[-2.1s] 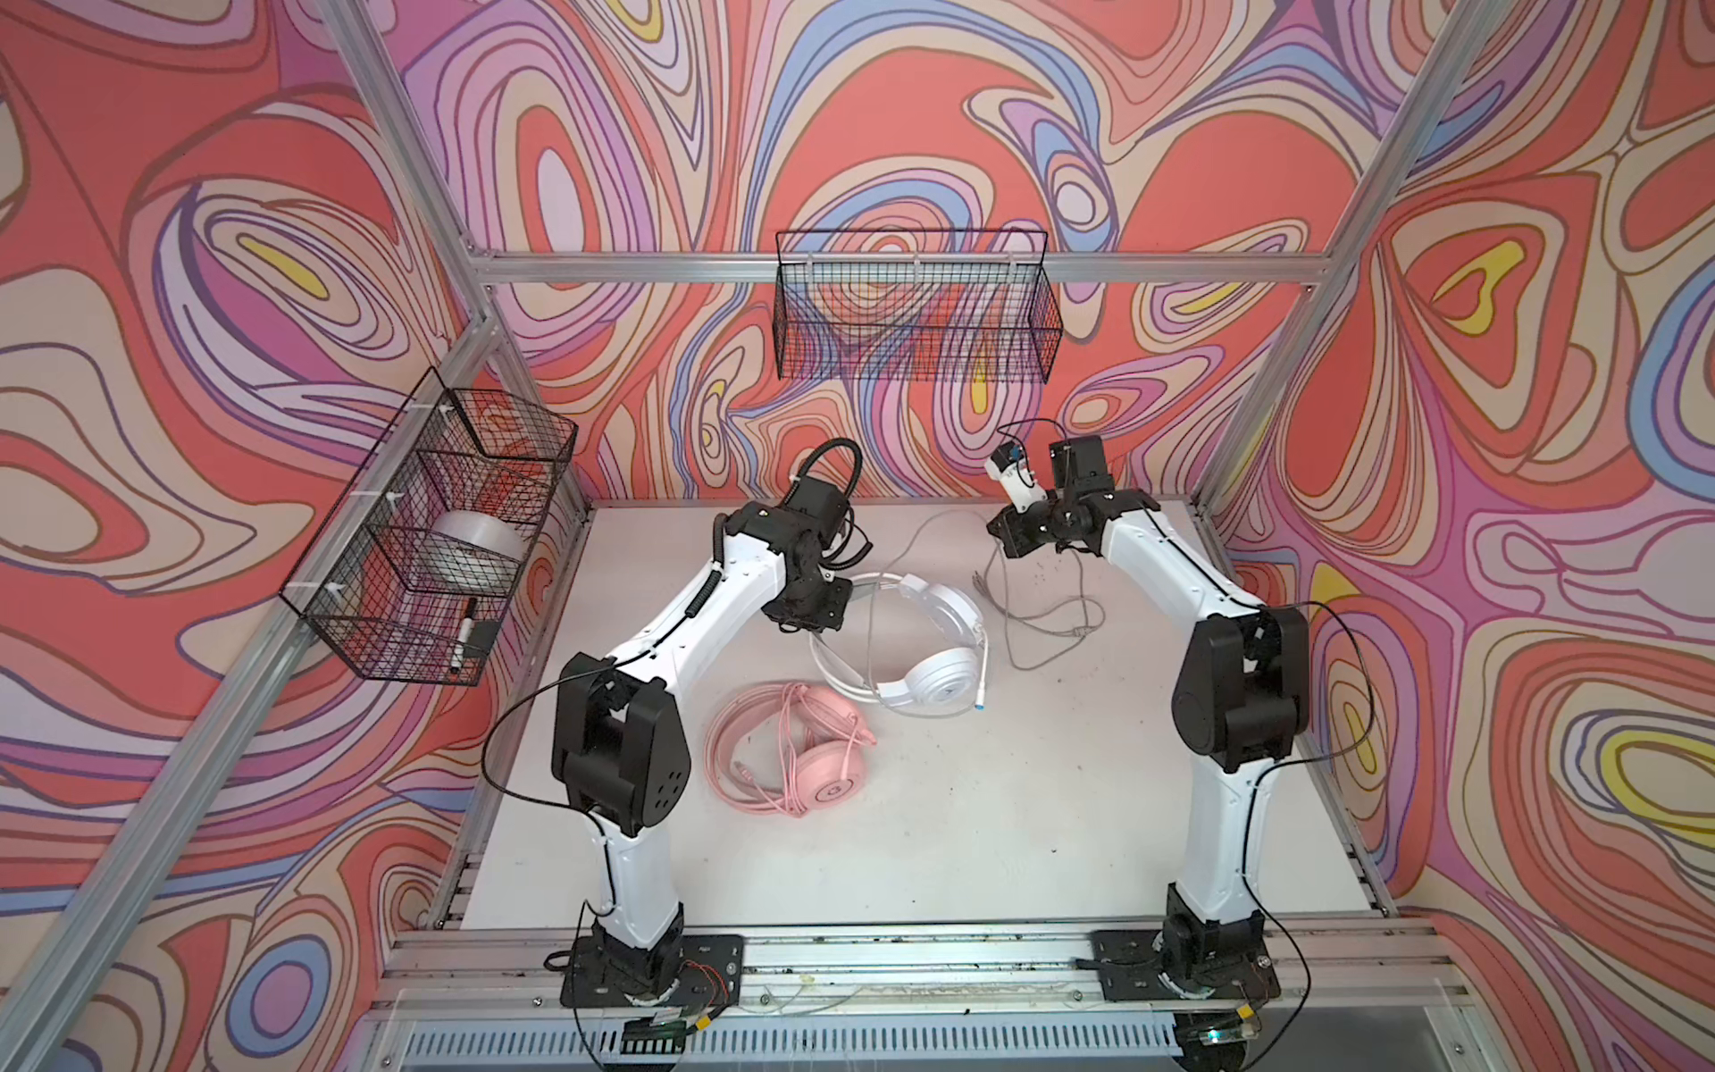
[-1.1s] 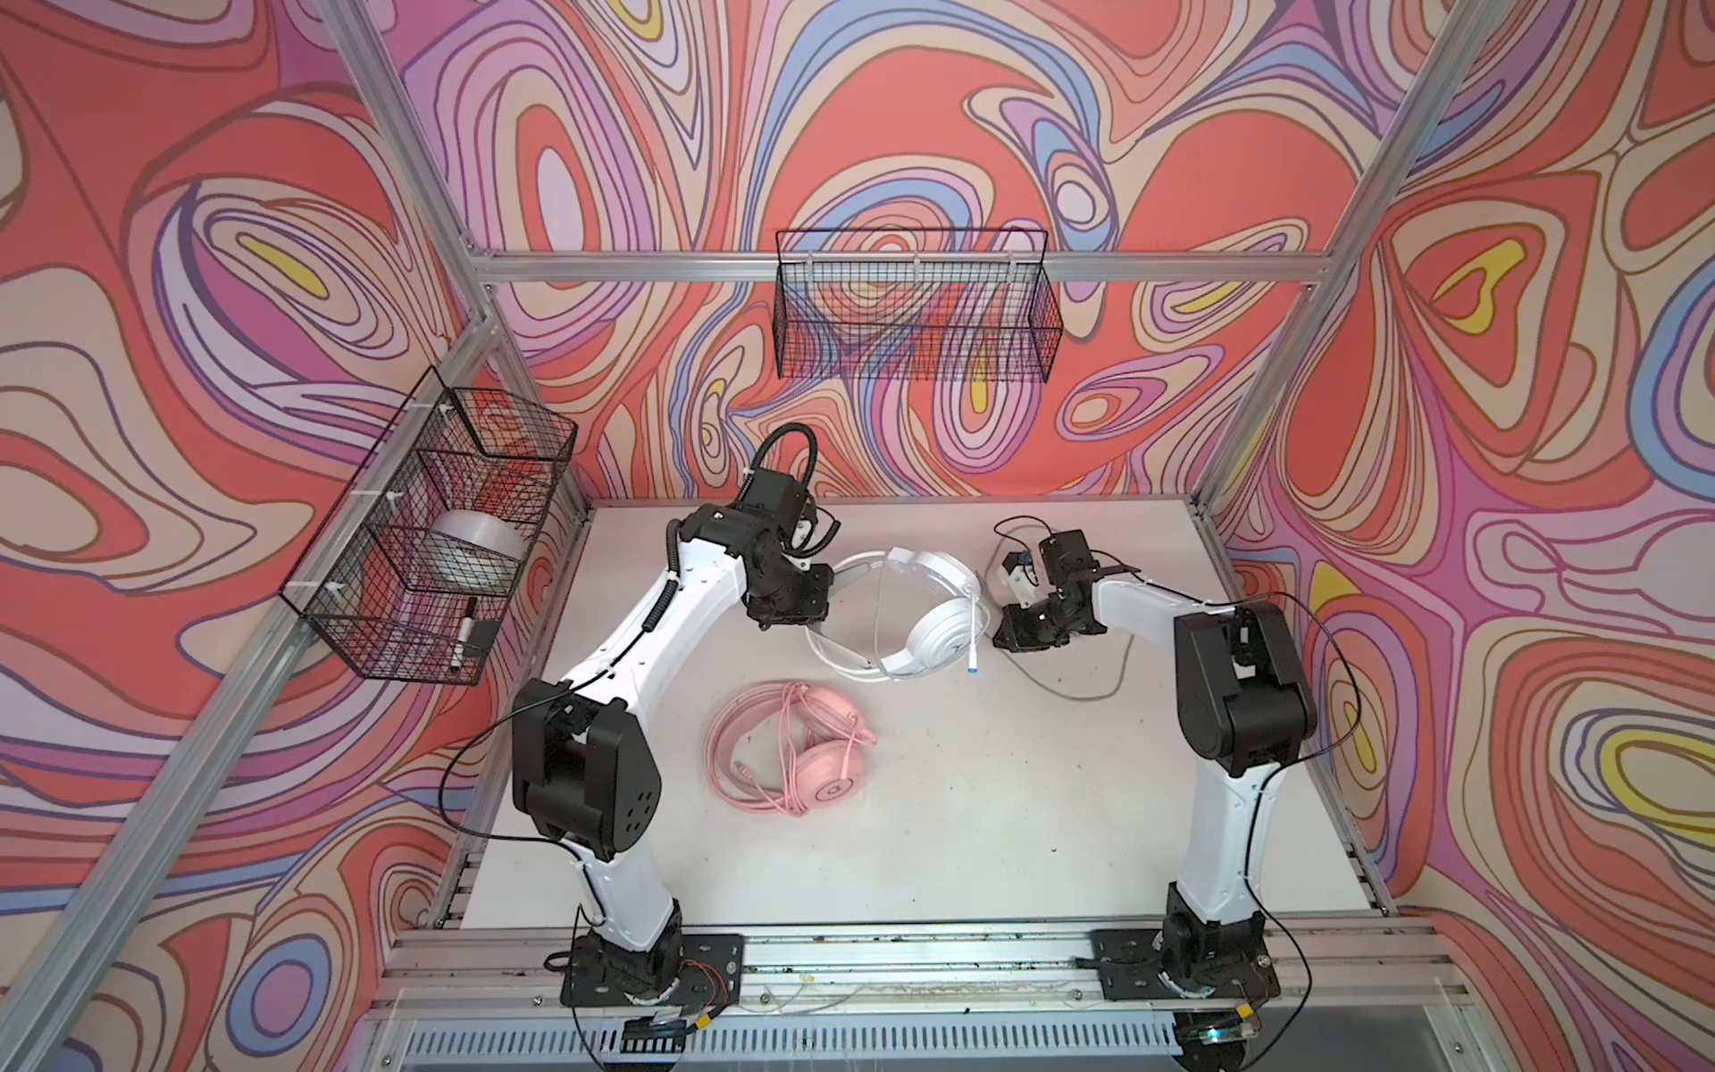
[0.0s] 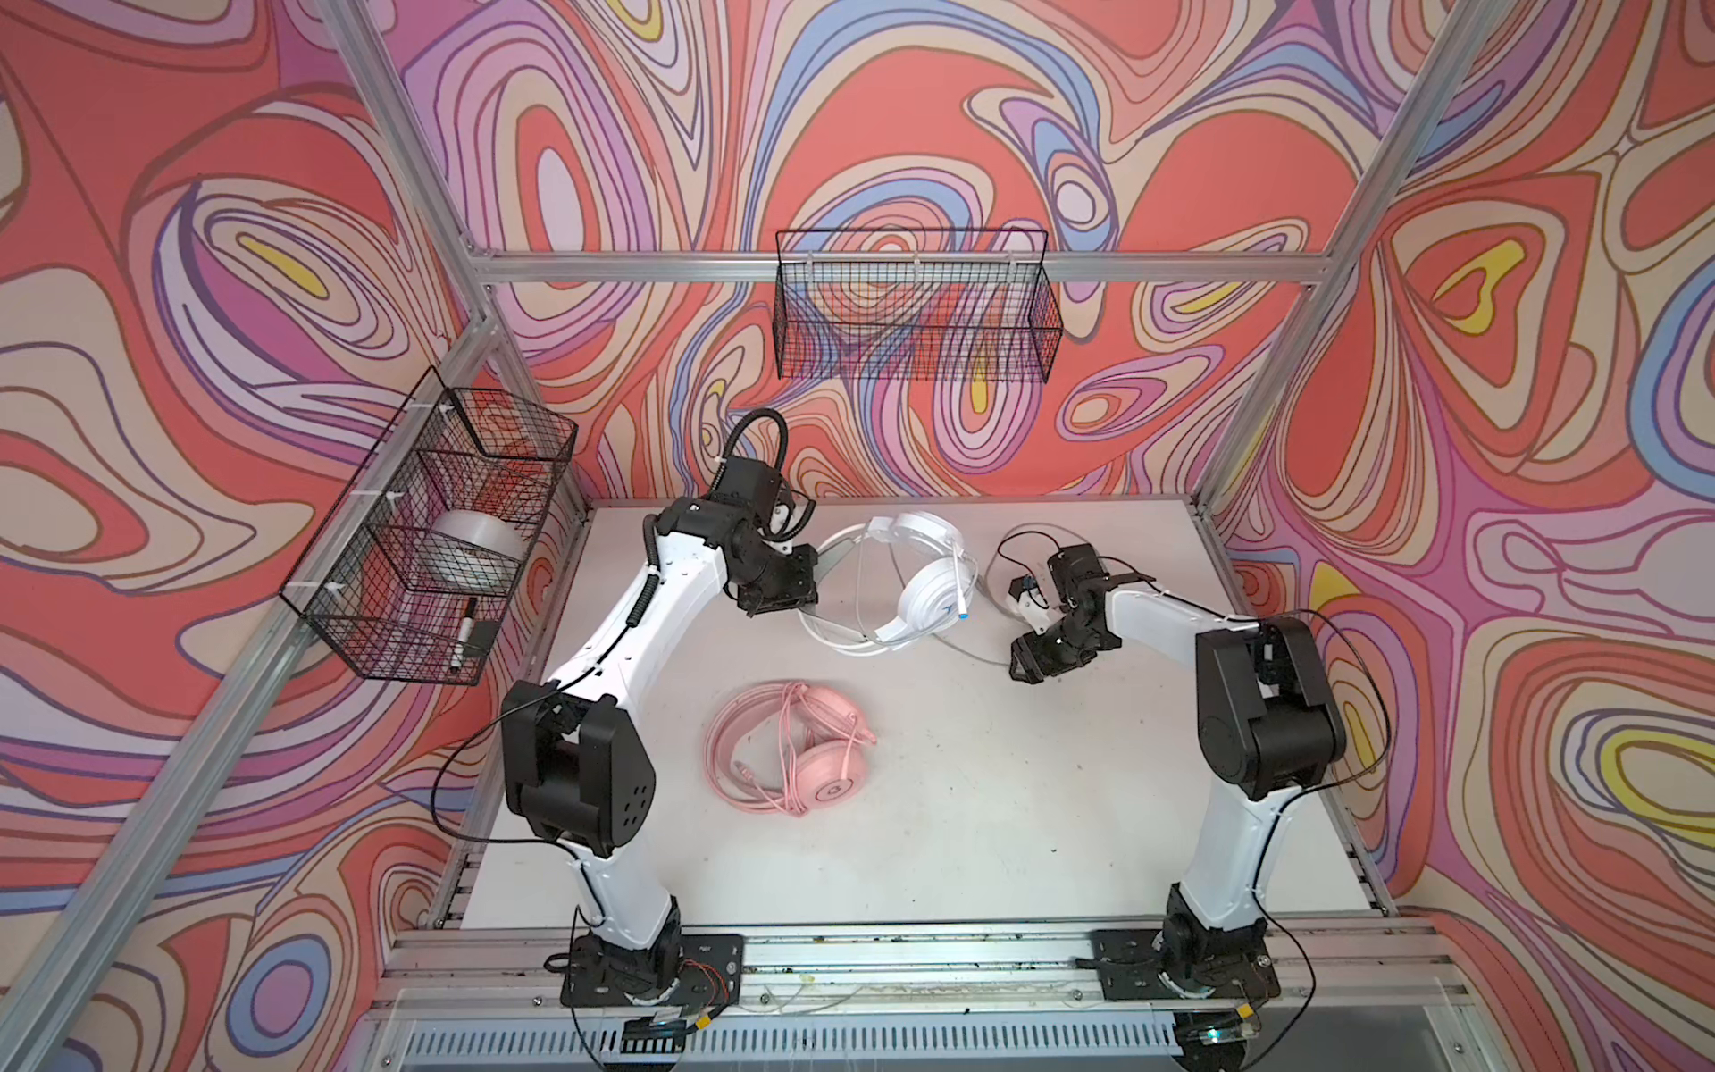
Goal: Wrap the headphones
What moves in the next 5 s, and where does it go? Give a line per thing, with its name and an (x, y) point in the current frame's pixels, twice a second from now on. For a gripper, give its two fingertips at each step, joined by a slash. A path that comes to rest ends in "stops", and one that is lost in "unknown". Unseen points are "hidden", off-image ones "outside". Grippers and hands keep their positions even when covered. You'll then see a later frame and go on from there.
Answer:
white headphones with grey cable: (895, 582) (889, 578) (881, 573) (883, 595) (891, 635) (899, 655) (902, 659) (906, 673) (903, 659) (906, 657) (908, 639)
robot's left gripper: (814, 600)/(816, 599) (814, 602)/(817, 602) (798, 598)/(800, 597) (783, 610)/(785, 609) (803, 632)/(806, 633) (816, 642)/(819, 643) (821, 641)/(824, 642) (827, 645)/(829, 646) (825, 640)/(828, 640) stops
robot's right gripper: (1014, 676)/(1042, 666) (1036, 677)/(1039, 675) (1007, 703)/(1008, 701) (979, 708)/(979, 706) (946, 627)/(946, 625) (937, 589)/(937, 587) (930, 591)/(931, 588) (956, 606)/(963, 595) (964, 640)/(976, 630) (985, 645)/(1004, 631) (967, 663)/(985, 650)

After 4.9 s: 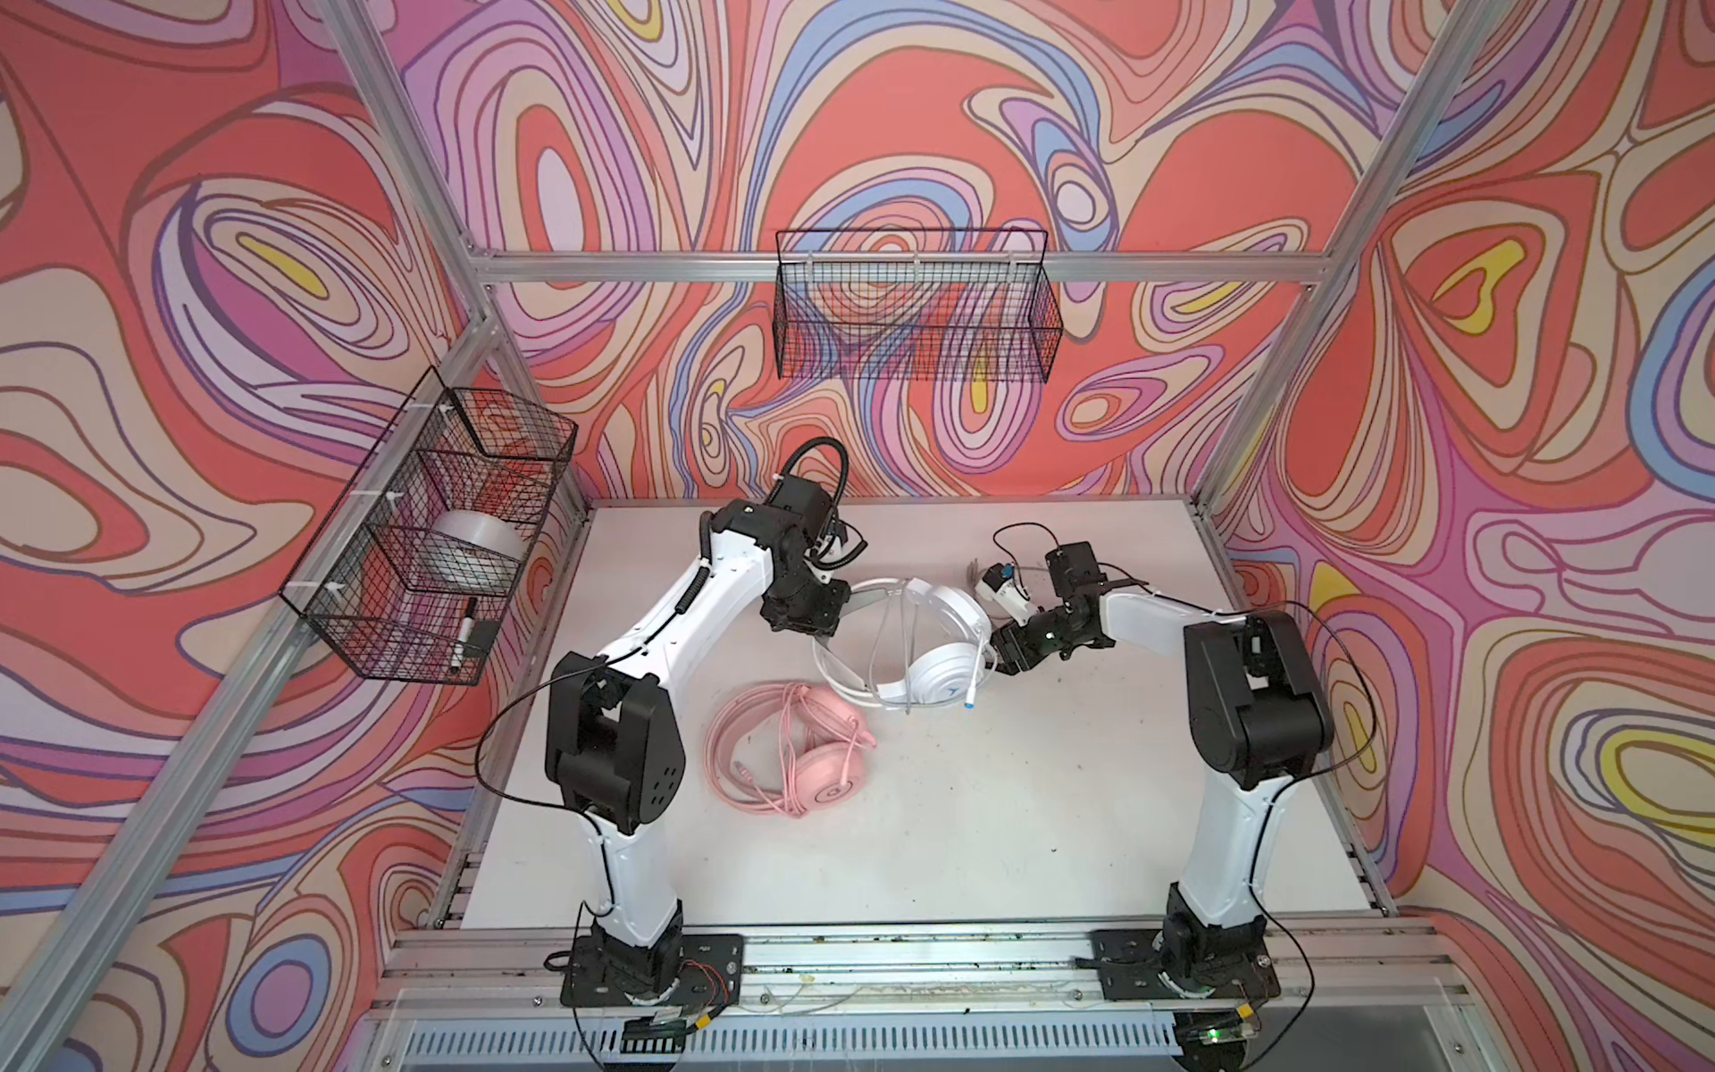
white headphones with grey cable: (908, 646) (908, 614) (895, 517) (873, 520) (856, 538) (850, 566) (858, 606) (882, 622) (902, 624) (912, 626) (919, 627)
robot's left gripper: (830, 632)/(833, 633) (827, 608)/(829, 608) (812, 532)/(815, 531) (786, 537)/(789, 536) (773, 563)/(775, 562) (770, 582)/(773, 581) (780, 600)/(783, 601) (803, 603)/(805, 604) (824, 598)/(826, 599) (840, 596)/(843, 598) (847, 602)/(849, 603)
robot's right gripper: (973, 662)/(991, 649) (964, 662)/(975, 656) (970, 697)/(979, 694) (965, 719)/(966, 718) (939, 713)/(940, 712) (915, 691)/(916, 689) (927, 656)/(928, 655) (953, 587)/(953, 586) (939, 555)/(940, 554) (937, 562)/(938, 561) (941, 576)/(944, 574)

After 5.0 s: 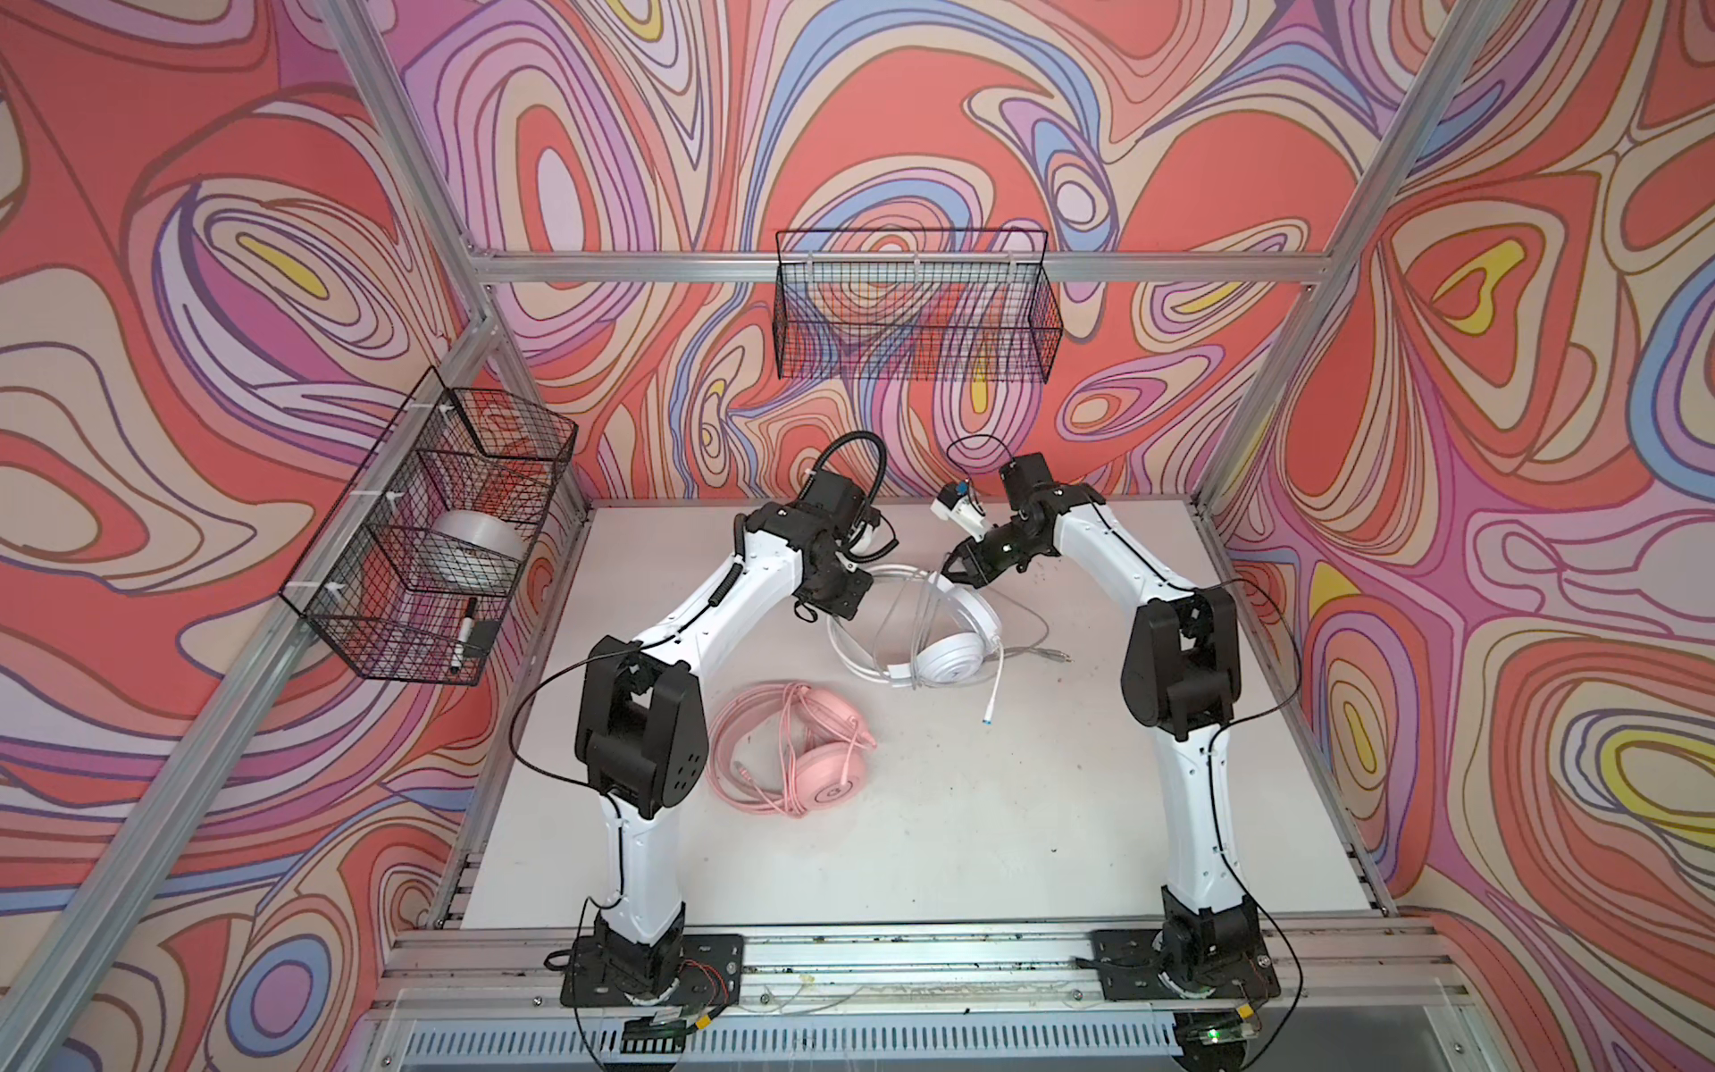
white headphones with grey cable: (919, 627) (917, 600) (914, 574) (919, 561) (922, 557) (913, 549) (889, 532) (867, 541) (850, 568) (851, 584) (863, 603)
robot's left gripper: (847, 602)/(849, 603) (854, 604)/(856, 605) (837, 568)/(839, 568) (846, 557)/(848, 557) (845, 559)/(848, 559) (843, 555)/(845, 555) (808, 549)/(811, 548) (787, 565)/(789, 564) (787, 578)/(789, 578) (779, 581)/(782, 581) (789, 592)/(791, 592)
robot's right gripper: (941, 576)/(943, 574) (967, 595)/(974, 594) (964, 625)/(972, 627) (932, 621)/(939, 623) (917, 625)/(926, 628) (917, 645)/(923, 647) (929, 664)/(930, 664) (909, 678)/(910, 678) (902, 664)/(902, 662) (936, 653)/(937, 652) (951, 645)/(952, 642)

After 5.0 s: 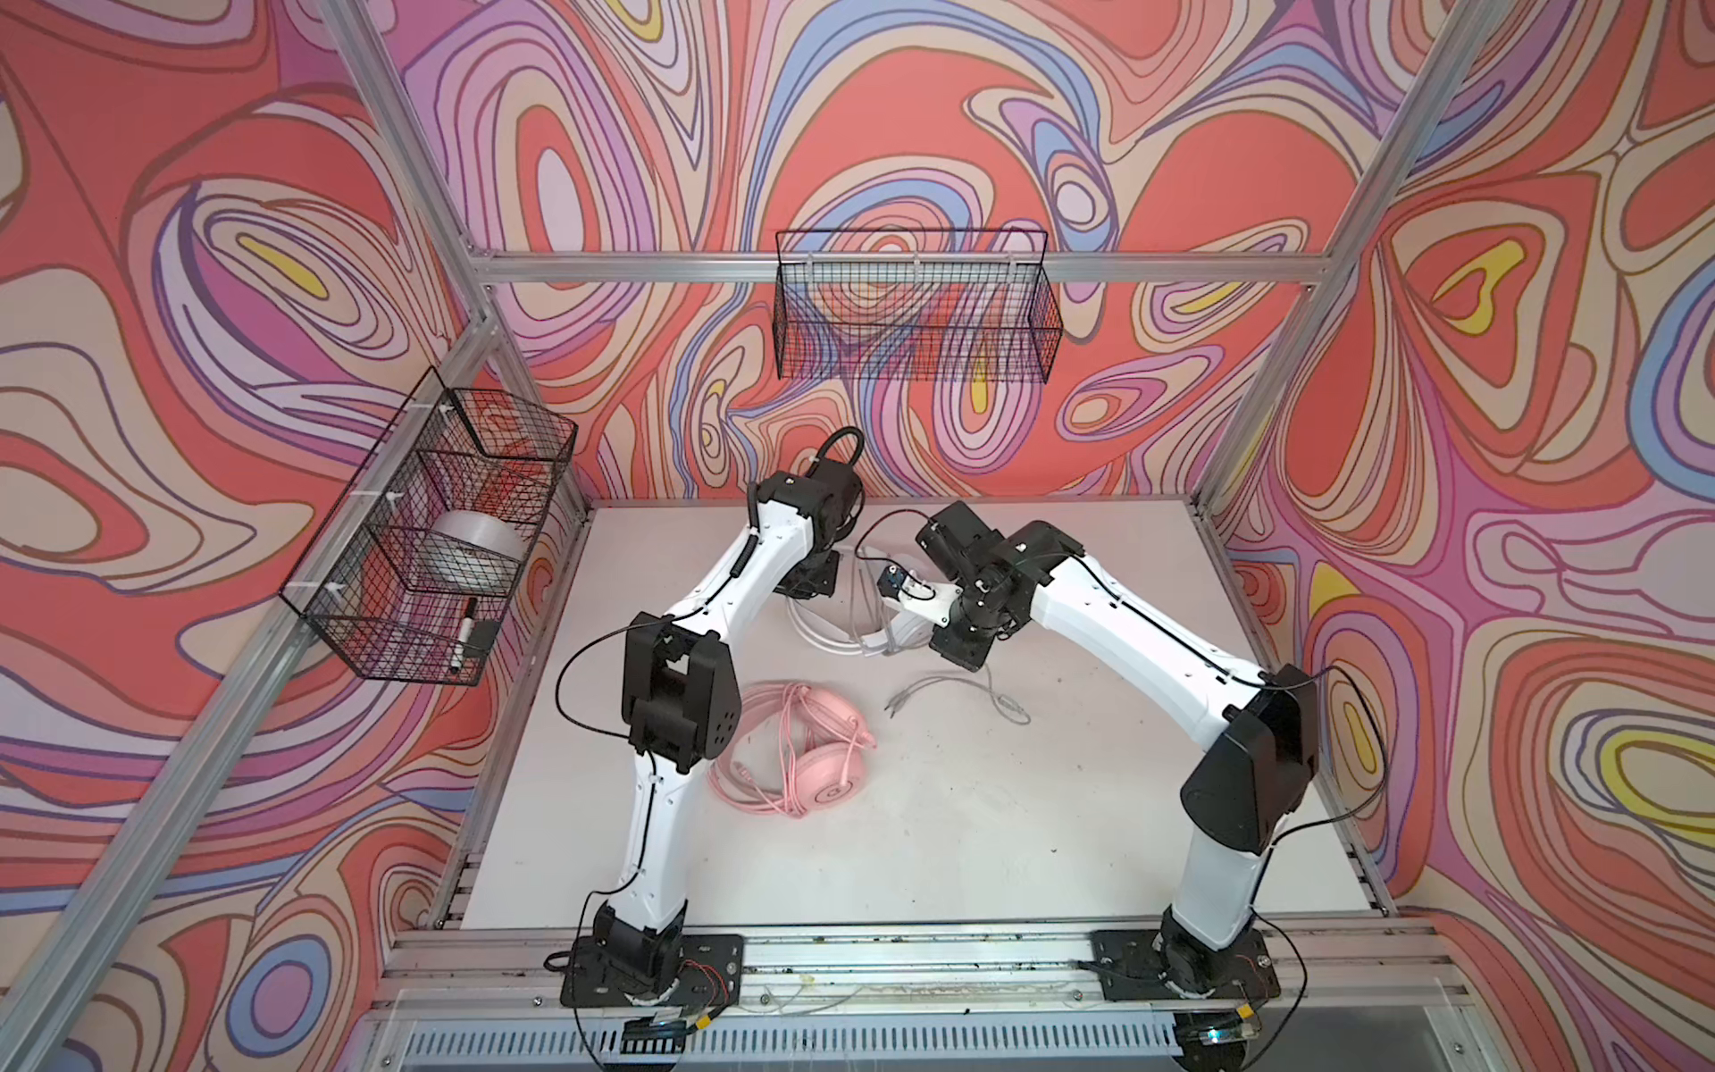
white headphones with grey cable: (863, 603) (882, 627) (903, 630) (908, 645) (908, 656) (908, 649) (908, 630) stops
robot's left gripper: (789, 592)/(791, 592) (814, 604)/(816, 605) (830, 616)/(832, 617) (836, 615)/(839, 617) (839, 629)/(841, 631) (837, 626)/(840, 627) (836, 619)/(839, 619) (833, 626)/(836, 626) stops
robot's right gripper: (951, 645)/(952, 642) (947, 626)/(947, 624) (945, 598)/(945, 596) (937, 599)/(938, 591) (952, 572)/(959, 556) (994, 575)/(1018, 563) (1010, 630)/(1044, 634) (978, 707)/(1013, 704) (928, 710)/(968, 708) (915, 711)/(954, 713) (917, 703)/(947, 706)

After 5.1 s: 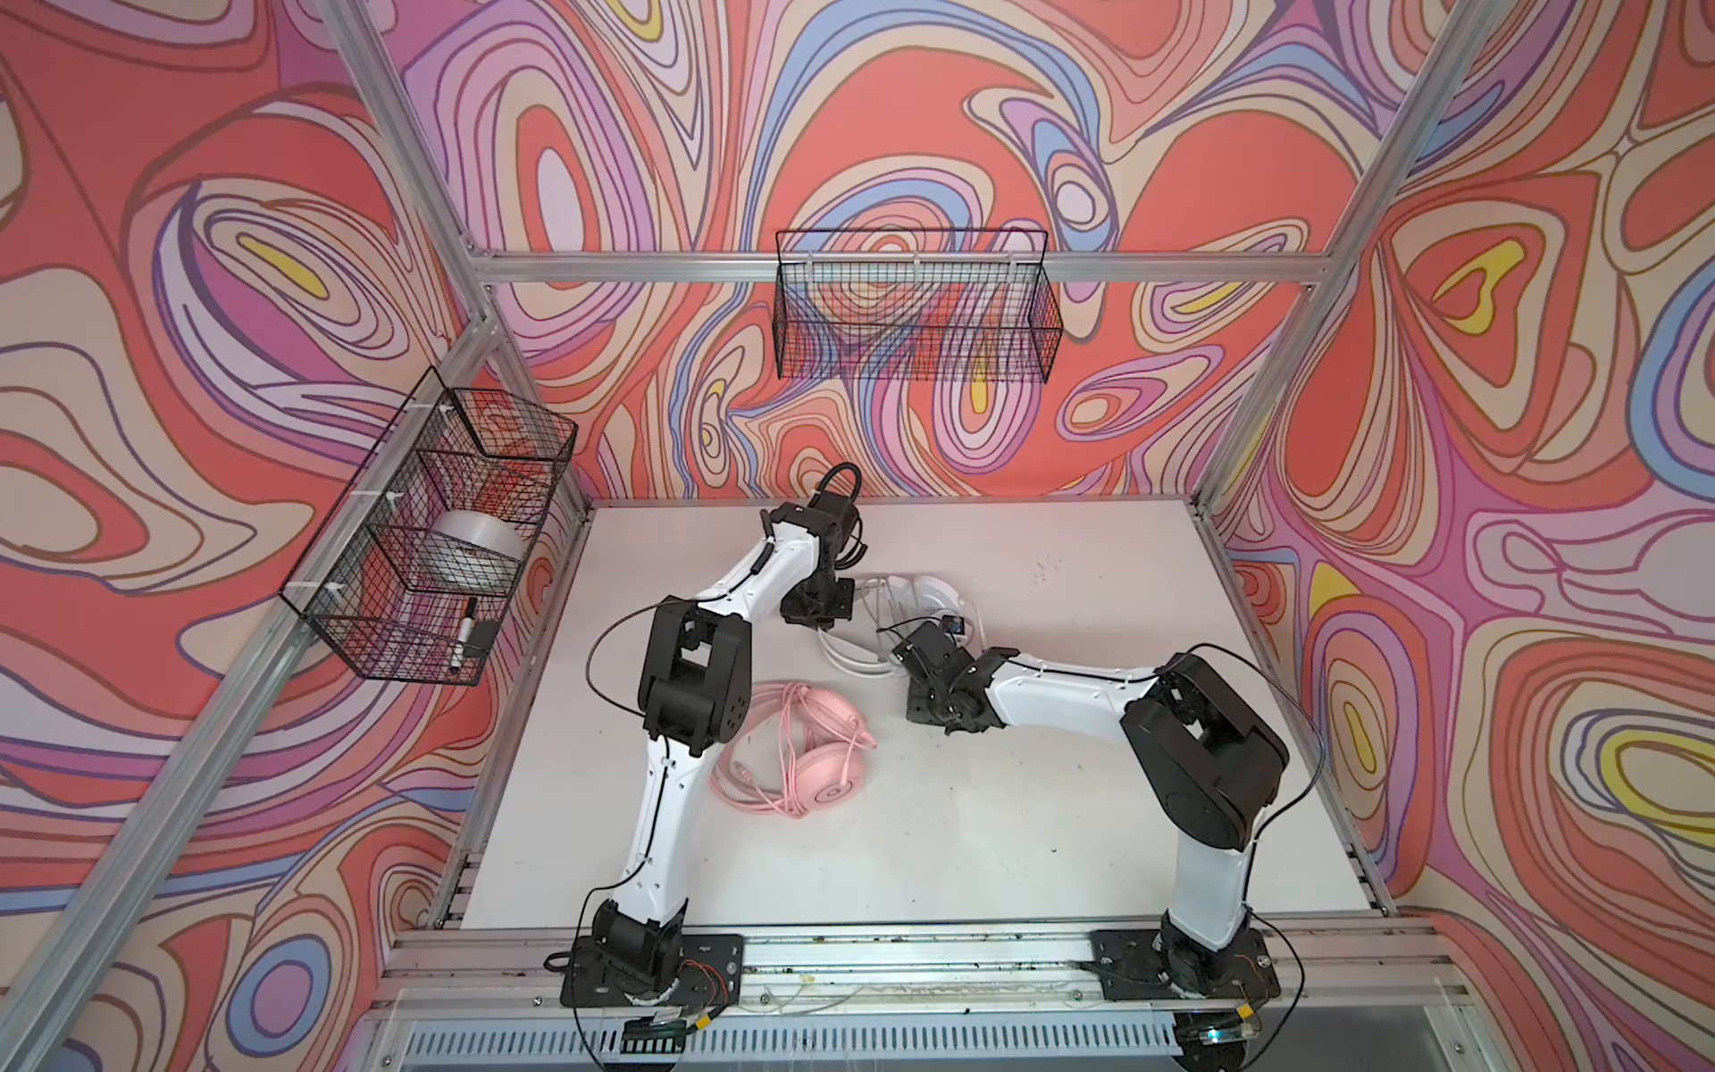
white headphones with grey cable: (898, 624) (895, 623) (897, 626) (902, 625) (904, 628) (905, 632) (906, 637) (913, 640) (923, 643) (932, 646) (943, 651)
robot's left gripper: (824, 629)/(827, 629) (822, 628)/(824, 628) (823, 628)/(825, 628) (829, 631)/(831, 631) (836, 634)/(838, 634) (834, 646)/(836, 646) (839, 645)/(841, 645) (855, 644)/(857, 644) (862, 644)/(864, 644) (864, 653)/(866, 653) (872, 658)/(874, 658)
robot's right gripper: (921, 702)/(946, 705) (928, 701)/(939, 702) (947, 724)/(952, 724) (962, 759)/(967, 757) (956, 776)/(960, 774) (937, 782)/(941, 780) (935, 725)/(938, 723) (943, 648)/(947, 648) (928, 626)/(931, 627) (924, 624)/(928, 625) (928, 639)/(932, 640)

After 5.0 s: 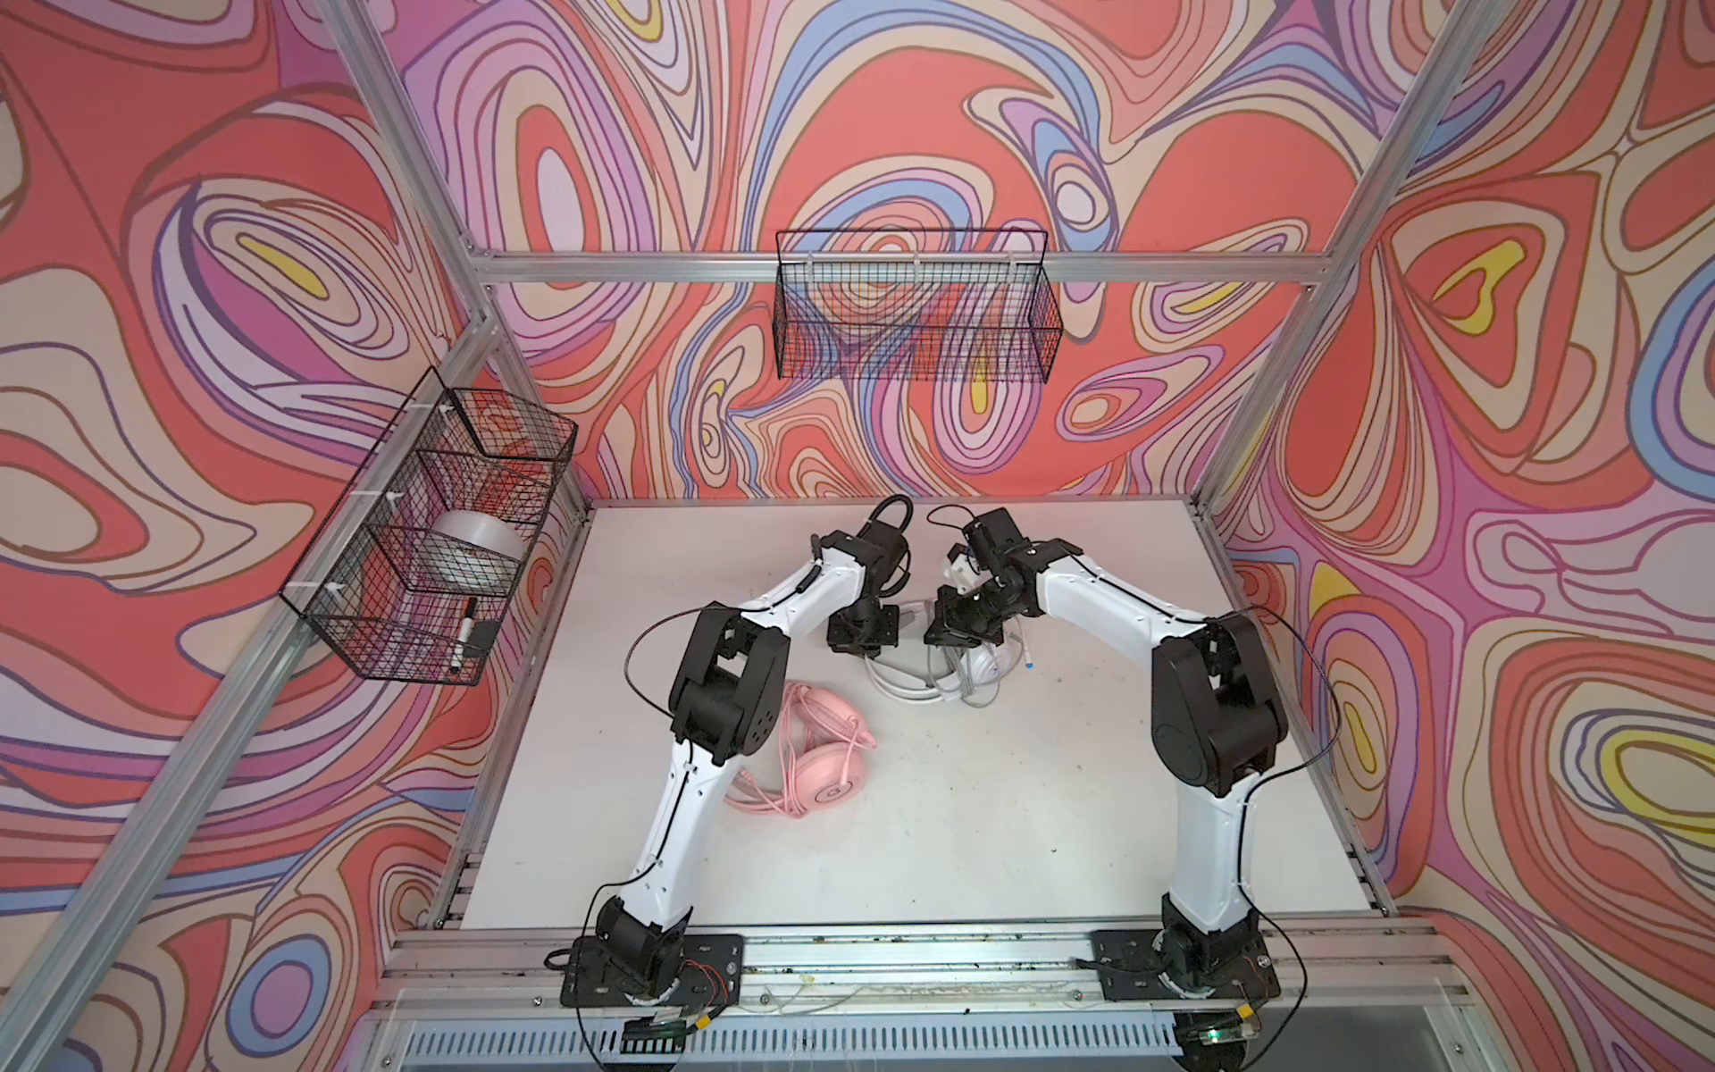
robot's right gripper: (928, 639)/(932, 640) (934, 645)/(941, 647) (935, 634)/(949, 638) (947, 622)/(965, 626) (995, 639)/(1000, 640) (1026, 710)/(1027, 710) (1057, 744)/(1058, 745) (1042, 718)/(1043, 718) (1020, 681)/(1020, 682) (1037, 685)/(1038, 686) (1061, 660)/(1064, 662)

